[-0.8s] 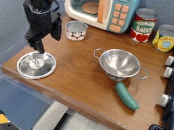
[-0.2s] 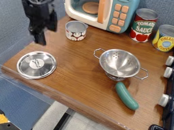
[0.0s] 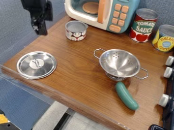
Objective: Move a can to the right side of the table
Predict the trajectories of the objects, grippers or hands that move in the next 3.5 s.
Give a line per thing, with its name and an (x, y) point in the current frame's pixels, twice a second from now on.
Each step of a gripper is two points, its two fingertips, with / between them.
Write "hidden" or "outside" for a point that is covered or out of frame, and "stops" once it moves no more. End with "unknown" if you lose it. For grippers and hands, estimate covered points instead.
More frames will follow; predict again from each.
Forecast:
short mushroom can: (76, 31) (76, 31) (77, 31) (79, 32) (84, 35) (98, 41) (117, 46) (131, 49)
black robot gripper: (43, 34)/(49, 20) (48, 24)/(49, 10) (58, 29)/(59, 14) (64, 35)/(68, 20) (69, 39)/(75, 25) (83, 44)/(89, 29) (100, 48)/(106, 32) (115, 51)/(120, 34)

